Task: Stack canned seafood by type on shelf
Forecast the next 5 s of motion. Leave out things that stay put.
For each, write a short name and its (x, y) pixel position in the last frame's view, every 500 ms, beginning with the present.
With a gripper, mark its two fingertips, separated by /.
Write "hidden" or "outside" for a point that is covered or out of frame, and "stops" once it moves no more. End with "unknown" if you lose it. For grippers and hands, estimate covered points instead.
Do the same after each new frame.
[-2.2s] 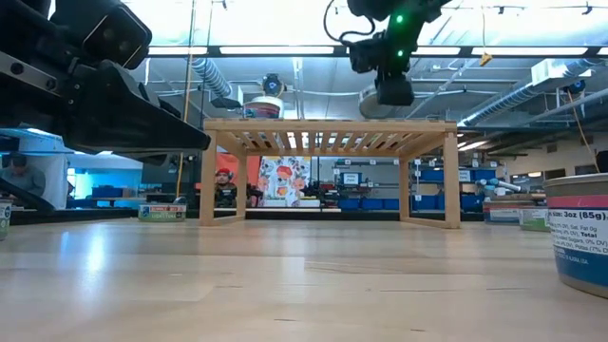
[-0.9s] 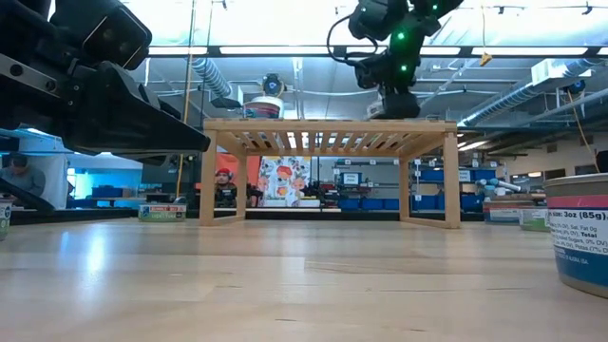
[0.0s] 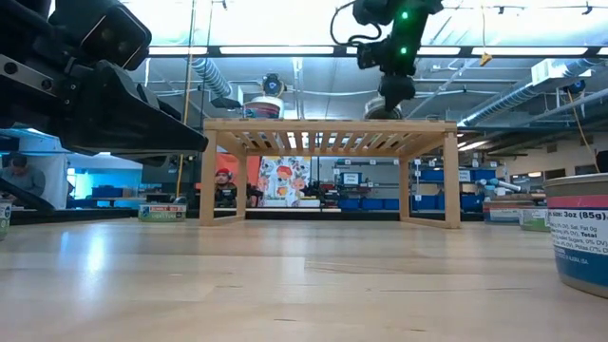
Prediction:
blue and pink salmon can: hidden hidden hidden hidden hidden hidden hidden hidden hidden (591, 221) (552, 221)
robot's left gripper: (201, 144)/(201, 143) (199, 143)/(199, 143) (198, 143)/(198, 143) (198, 145)/(197, 145) (197, 146)/(197, 146) (208, 139)/(208, 139) (231, 154)/(231, 154) (240, 157)/(240, 157) (245, 157)/(245, 156) (245, 158)/(245, 158) (244, 162)/(243, 162)
robot's right gripper: (387, 112)/(387, 99) (389, 116)/(389, 108) (389, 118)/(392, 111) (398, 78)/(399, 77) (432, 41)/(432, 41) (549, 83)/(549, 84) outside outside outside (522, 187)/(521, 187) (586, 188)/(586, 188)

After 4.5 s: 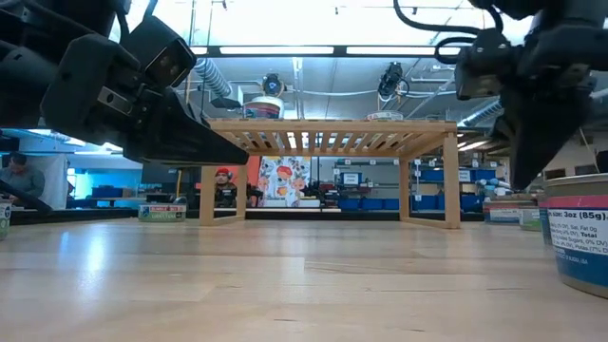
blue and pink salmon can: (591, 221) (552, 221) (512, 220) (473, 219) (415, 219) (382, 220) (383, 221) (383, 221) (383, 221) (370, 221) (348, 220)
robot's left gripper: (245, 158)/(245, 158) (244, 162)/(243, 162) (244, 161)/(243, 161) (248, 158)/(247, 158) (282, 153)/(282, 152) (298, 161)/(298, 161) (302, 170)/(303, 162) (317, 159)/(320, 139) (327, 187)/(336, 169) (329, 207)/(339, 195) (332, 201)/(332, 200)
robot's right gripper: (522, 187)/(521, 187) (586, 188)/(586, 188) (535, 209)/(535, 209) (460, 216)/(460, 216) (401, 204)/(401, 204) (353, 176)/(352, 176) (399, 117)/(398, 118) (441, 167)/(432, 167) (432, 177)/(422, 176) (433, 178)/(423, 177) (429, 176)/(420, 174)

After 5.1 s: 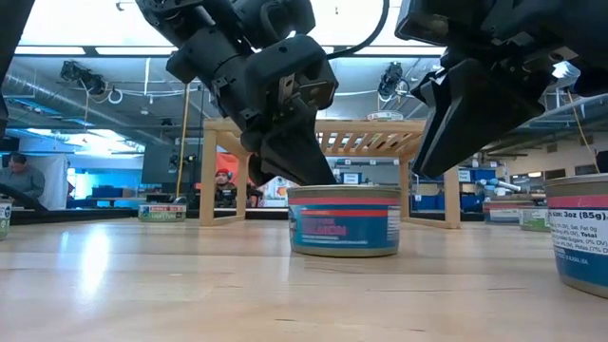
blue and pink salmon can: (344, 220) (336, 208) (327, 196) (327, 194) (329, 195) (330, 195) (346, 195) (370, 195) (381, 194) (378, 194) (372, 194)
robot's left gripper: (332, 201)/(332, 200) (340, 180)/(340, 180) (334, 140)/(334, 140) (323, 120)/(323, 120) (317, 142)/(315, 141) (320, 169)/(321, 165) (321, 170)/(321, 167) (324, 165)/(324, 163) (323, 162)/(318, 163) (334, 156)/(329, 155) (329, 160)/(322, 161)
robot's right gripper: (428, 176)/(419, 174) (440, 175)/(429, 174) (453, 176)/(443, 174) (441, 168)/(434, 167) (439, 166)/(432, 165) (439, 167)/(432, 166) (437, 165)/(430, 164) (437, 165)/(430, 164) (443, 161)/(438, 161) (435, 194)/(435, 194) (437, 198)/(437, 198)

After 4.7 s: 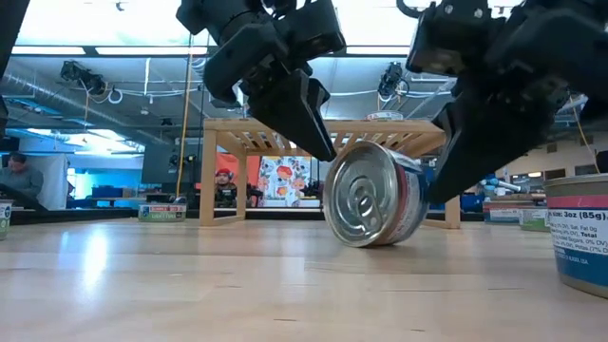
blue and pink salmon can: (375, 194) (371, 194) (366, 194) (362, 195) (363, 194) (365, 194) (360, 181) (330, 118) (298, 63) (286, 87) (276, 102)
robot's left gripper: (332, 158)/(326, 157) (327, 163)/(321, 163) (328, 163)/(322, 163) (332, 159)/(326, 157) (353, 169)/(344, 164) (365, 172)/(353, 166) (362, 172)/(354, 168) (336, 112)/(330, 103) (284, 55)/(294, 43) (268, 97)/(278, 86) (255, 110)/(266, 100)
robot's right gripper: (433, 203)/(433, 203) (423, 172)/(422, 173) (391, 170)/(391, 170) (407, 184)/(407, 184) (408, 184)/(408, 185) (408, 184)/(407, 184) (407, 183)/(406, 183) (447, 152)/(446, 152) (451, 144)/(451, 144) stops

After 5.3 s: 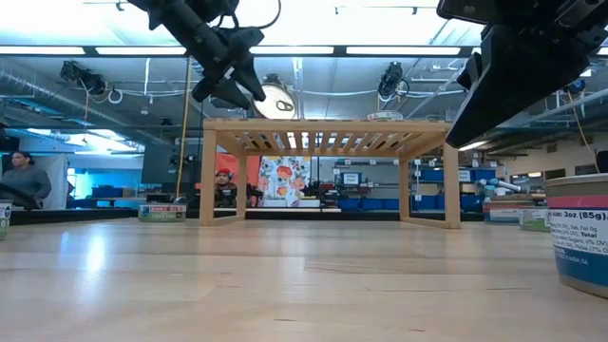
blue and pink salmon can: (273, 104) (257, 105) (255, 108) (253, 114) (253, 114) (254, 114) stops
robot's left gripper: (252, 110)/(264, 101) (238, 107)/(249, 95) (229, 114)/(245, 98) (224, 117)/(240, 104) (242, 89)/(246, 85) (246, 106)/(246, 106) (249, 86)/(249, 86) (201, 63)/(201, 63) (152, 149)/(152, 150) (153, 189)/(153, 189) (150, 199)/(151, 199)
robot's right gripper: (453, 144)/(453, 145) (459, 147)/(458, 147) (460, 148)/(459, 148) (463, 149)/(462, 149) (451, 153)/(450, 153) (440, 157)/(439, 158) (429, 147)/(429, 147) (415, 123)/(415, 123) stops

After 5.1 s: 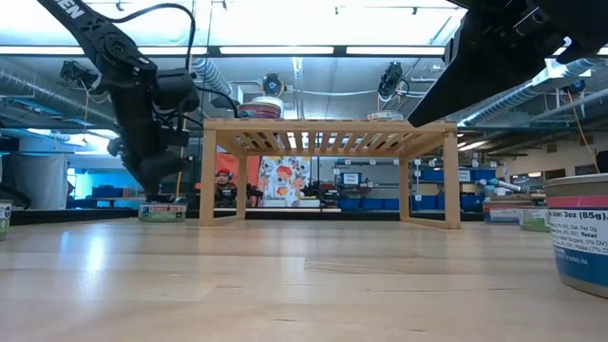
green Bumble Bee tuna can: (161, 213) (161, 213) (157, 213) (139, 214) (149, 217) (175, 220) (242, 224) (321, 225) (372, 225) stops
robot's left gripper: (155, 196)/(156, 196) (151, 205)/(151, 205) (141, 211)/(141, 211) (120, 213)/(120, 214) (115, 207)/(115, 207) (158, 219)/(158, 219) (220, 212)/(220, 212) (304, 216)/(304, 215) (362, 170)/(363, 169) (335, 137)/(335, 137) (301, 168)/(301, 168)
robot's right gripper: (413, 125)/(413, 125) (413, 125)/(413, 125) (412, 125)/(412, 125) (416, 127)/(415, 127) (421, 130)/(421, 130) (425, 131)/(425, 132) (425, 131)/(424, 131) (425, 130)/(424, 130) (419, 136)/(419, 137) (409, 165)/(411, 167) (386, 203)/(394, 209)

